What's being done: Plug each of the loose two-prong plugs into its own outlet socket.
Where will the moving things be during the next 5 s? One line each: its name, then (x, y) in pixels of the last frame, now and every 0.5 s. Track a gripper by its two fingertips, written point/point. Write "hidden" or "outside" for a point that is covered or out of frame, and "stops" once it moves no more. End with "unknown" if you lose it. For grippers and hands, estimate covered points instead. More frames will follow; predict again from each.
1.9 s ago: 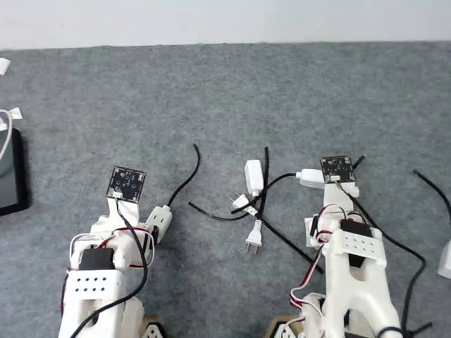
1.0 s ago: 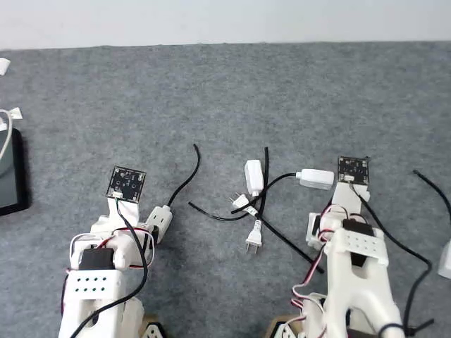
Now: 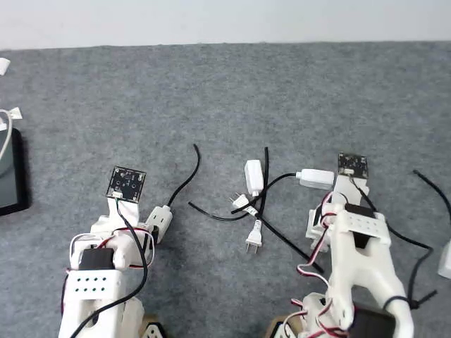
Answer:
white two-prong plug with black cord: hidden hidden hidden hidden (298, 193) (262, 203) (207, 217) (210, 223) (212, 229) (212, 228) (211, 223)
left gripper: (141, 236)/(152, 237) (141, 236)/(152, 237) (141, 236)/(152, 237) (138, 235)/(151, 236) (130, 235)/(146, 235) (137, 239)/(150, 242) (153, 243)/(161, 249) (151, 244)/(163, 253) (150, 245)/(165, 257) (150, 242)/(167, 257) (150, 236)/(170, 254)
right gripper: (335, 225)/(319, 225) (334, 224)/(319, 224) (332, 223)/(320, 222) (332, 219)/(322, 218) (317, 201)/(306, 200) (266, 197)/(255, 202) (209, 208)/(199, 220) (209, 213)/(199, 225) (210, 218)/(199, 229) (211, 215)/(200, 226) (212, 208)/(202, 218)

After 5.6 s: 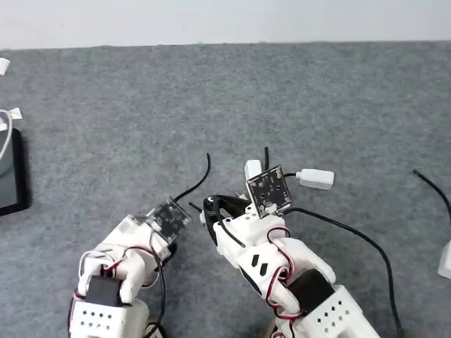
white outlet socket with black cord: (152, 224) hidden hidden (151, 225) (168, 206) (176, 205) stops
white two-prong plug with black cord: (209, 216) (209, 216) (209, 216) (213, 213) (214, 213) (214, 213) (202, 208) (186, 201) (173, 189) (176, 188) (176, 186)
left gripper: (151, 230)/(174, 249) (149, 223)/(171, 242) (146, 216)/(168, 235) (148, 216)/(165, 235) (156, 201)/(178, 202) (163, 197)/(213, 190) (141, 217)/(197, 208) (115, 238)/(169, 227) (103, 248)/(151, 232) stops
right gripper: (214, 200)/(204, 209) (214, 200)/(204, 209) (214, 200)/(204, 209) (218, 197)/(209, 206) (219, 196)/(211, 205) (219, 196)/(211, 205) (205, 193)/(196, 202) (187, 188)/(178, 197) (173, 177)/(165, 187) (176, 177)/(168, 186) (176, 175)/(167, 184)

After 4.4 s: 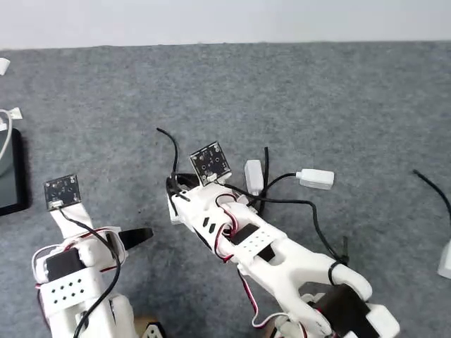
white two-prong plug with black cord: (176, 189) (176, 186) (176, 184) (179, 184) (179, 194) (178, 208) (178, 219) (179, 211) (179, 203) (178, 197) (178, 195)
left gripper: (104, 248)/(153, 232) (104, 248)/(153, 232) (104, 248)/(153, 232) (106, 247)/(154, 233) (112, 243)/(151, 244) (124, 244)/(149, 258) (133, 248)/(147, 266) (130, 250)/(143, 265) (128, 252)/(140, 264) stops
right gripper: (176, 177)/(168, 187) (176, 175)/(167, 184) (176, 173)/(167, 181) (179, 175)/(171, 183) (180, 184)/(171, 193) (177, 198)/(168, 207) (174, 208)/(164, 218) (174, 199)/(165, 209) (176, 191)/(167, 201) (178, 185)/(169, 194) (178, 184)/(170, 193)

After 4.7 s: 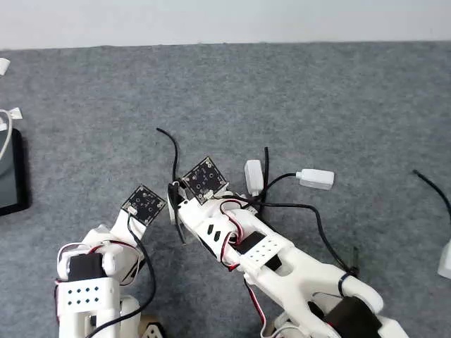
white two-prong plug with black cord: (178, 195) (178, 195) (178, 196) (177, 198) (174, 197) hidden hidden (162, 205) (165, 201) (168, 196) (282, 209)
left gripper: (128, 252)/(140, 263) (128, 252)/(140, 263) (128, 252)/(140, 263) (128, 252)/(140, 263) (128, 252)/(140, 263) (128, 252)/(140, 263) (128, 252)/(140, 263) (119, 253)/(131, 262) (116, 253)/(128, 262) (115, 253)/(127, 262) (118, 252)/(131, 263)
right gripper: (178, 184)/(170, 192) (178, 185)/(170, 193) (179, 187)/(170, 196) (178, 189)/(170, 198) (177, 190)/(168, 199) (176, 190)/(169, 200) (176, 191)/(169, 201) (169, 197)/(163, 208) (172, 195)/(167, 205) (178, 190)/(173, 201) (291, 205)/(285, 216)

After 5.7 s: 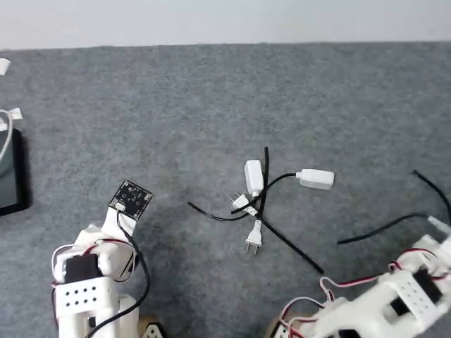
white two-prong plug with black cord: (441, 226) hidden (417, 256) stops
white outlet socket with black cord: (315, 179) (315, 179) (315, 179) (315, 179) (309, 173) (292, 173) (292, 173) (284, 169) (277, 204) (265, 241) (239, 243)
right gripper: (449, 227)/(443, 237) (433, 248)/(419, 262) (357, 211)/(338, 196) (330, 187)/(313, 163) (319, 184)/(305, 162) (317, 175)/(303, 153) (304, 179)/(289, 158) (295, 173)/(282, 157) (286, 199)/(270, 192) (272, 226)/(252, 228) (245, 224)/(223, 230)

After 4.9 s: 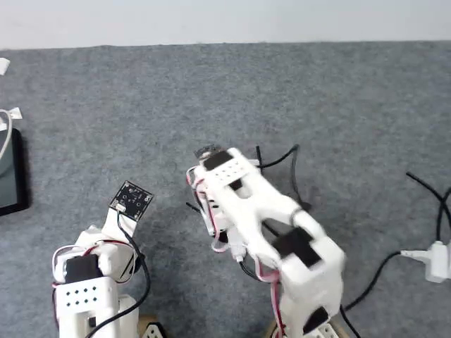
left gripper: (122, 252)/(140, 265) (130, 252)/(148, 263) (174, 243)/(200, 258) (221, 234)/(257, 246) (224, 240)/(247, 246) (212, 240)/(234, 246) (209, 242)/(236, 251) (215, 241)/(245, 254) (210, 237)/(234, 244) (200, 232)/(222, 237) (188, 226)/(210, 230)
right gripper: (244, 229)/(224, 234) (248, 204)/(221, 211) (325, 212)/(303, 211) (323, 228)/(305, 224) stops

